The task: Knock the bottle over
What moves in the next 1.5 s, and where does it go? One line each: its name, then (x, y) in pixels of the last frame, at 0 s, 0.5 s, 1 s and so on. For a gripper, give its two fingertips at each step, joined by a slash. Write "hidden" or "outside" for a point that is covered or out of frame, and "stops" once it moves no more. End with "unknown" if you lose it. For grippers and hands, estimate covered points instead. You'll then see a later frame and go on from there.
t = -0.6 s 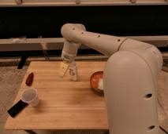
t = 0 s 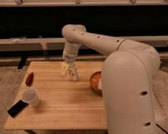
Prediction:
small white bottle: (73, 71) (74, 70) (75, 70) (78, 68)
robot's right gripper: (62, 77)/(69, 66) (64, 74)/(71, 63) (66, 73)/(73, 62) (67, 73)/(73, 61)

